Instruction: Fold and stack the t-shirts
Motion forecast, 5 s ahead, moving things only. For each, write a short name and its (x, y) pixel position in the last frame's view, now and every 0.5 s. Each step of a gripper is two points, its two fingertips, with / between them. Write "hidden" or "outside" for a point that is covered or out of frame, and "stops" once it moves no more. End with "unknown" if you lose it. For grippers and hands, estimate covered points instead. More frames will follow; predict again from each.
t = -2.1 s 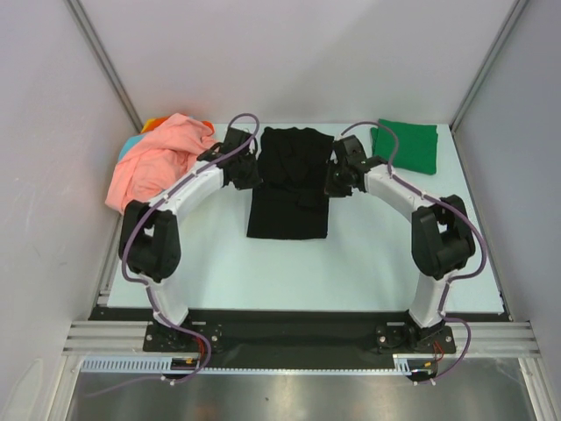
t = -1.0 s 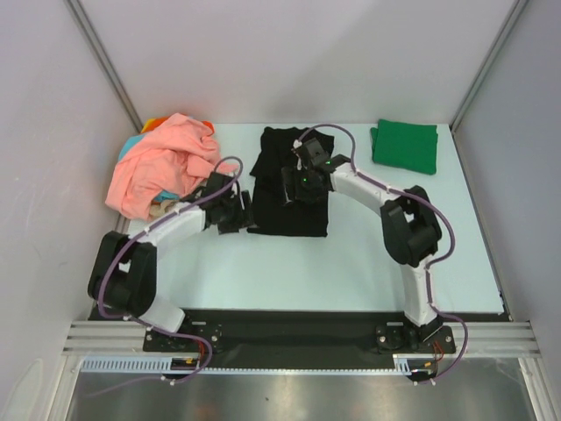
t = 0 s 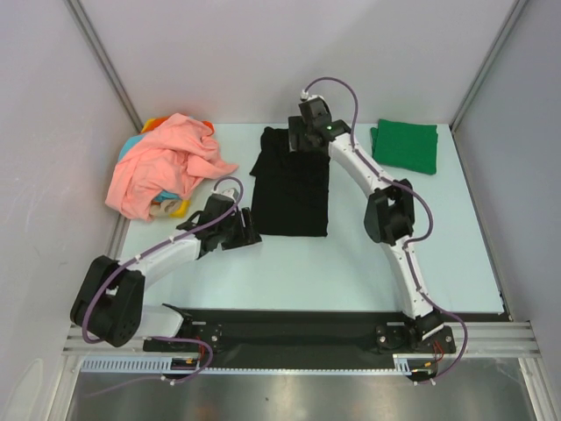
black t-shirt: (291, 182) (291, 182) (291, 182) (291, 182) (291, 191) (290, 207) (291, 221) (292, 213) (292, 205) (290, 197) (290, 196)
robot's left gripper: (244, 242)/(260, 239) (242, 237)/(263, 231) (243, 232)/(261, 225) (250, 232)/(262, 226) (256, 231)/(256, 231) (254, 250)/(254, 250) (246, 264)/(246, 264) (248, 216)/(248, 216) (253, 180)/(253, 180) (257, 163)/(257, 163) (235, 176)/(257, 165)
robot's right gripper: (294, 147)/(317, 145) (312, 203)/(335, 205) (314, 224)/(330, 229) (323, 233)/(323, 233) (323, 236)/(323, 236) (329, 249)/(329, 249) (340, 261)/(340, 261) (340, 218)/(340, 218) (337, 184)/(337, 184) (332, 171)/(333, 172) (334, 176)/(355, 186)

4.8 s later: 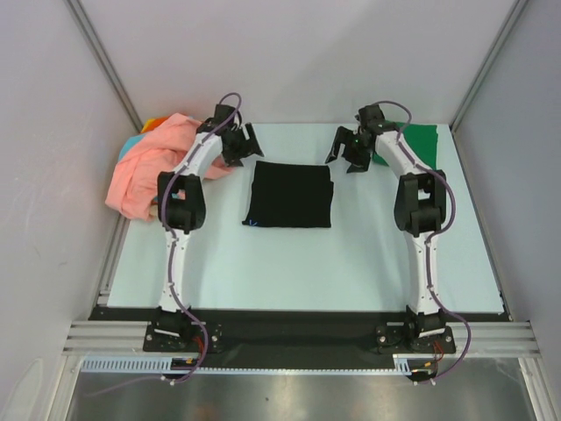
black t-shirt: (290, 196) (290, 196) (290, 196) (290, 196) (290, 196) (294, 195) (319, 180) (366, 147) (396, 130) (403, 138) (410, 146)
robot's left gripper: (244, 164)/(263, 155) (215, 170)/(241, 160) (191, 231)/(221, 226) (192, 229)/(222, 224) (192, 229)/(221, 224) (192, 229)/(221, 224) (192, 229)/(221, 224) (192, 229)/(221, 224) (193, 230)/(222, 225) (194, 231)/(223, 226) (198, 232)/(228, 228)
robot's right gripper: (327, 162)/(347, 171) (328, 183)/(348, 194) (324, 180)/(340, 190) (327, 184)/(343, 193) (312, 179)/(327, 186) (315, 188)/(315, 188) (347, 161)/(347, 161) (384, 131)/(384, 131) (409, 105)/(409, 105) (432, 121)/(435, 122) (429, 143)/(448, 158)

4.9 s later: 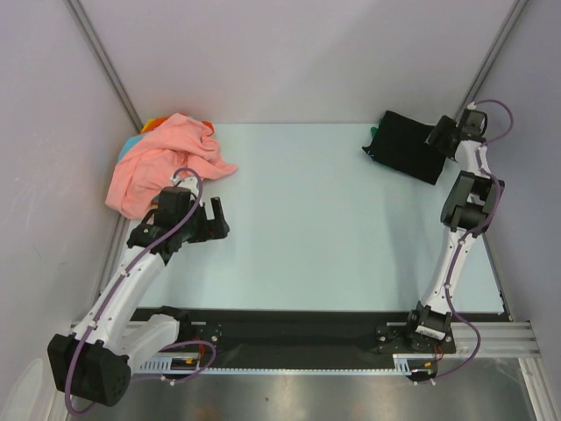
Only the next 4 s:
black t-shirt: (410, 146) (410, 146) (410, 146) (411, 144) (417, 143) (423, 145) stops
robot's left gripper: (198, 232)/(228, 228) (198, 231)/(227, 227) (198, 230)/(227, 227) (198, 230)/(227, 226) (198, 230)/(228, 226) (199, 230)/(228, 227) (198, 230)/(227, 226) (196, 228)/(226, 225) (187, 225)/(217, 220)
robot's right gripper: (429, 142)/(450, 155) (426, 145)/(436, 168) (390, 155)/(398, 177) (391, 153)/(395, 164) (413, 149)/(417, 152) (401, 160)/(420, 173) (368, 159)/(391, 166) (366, 189)/(393, 193) (348, 215)/(373, 219)

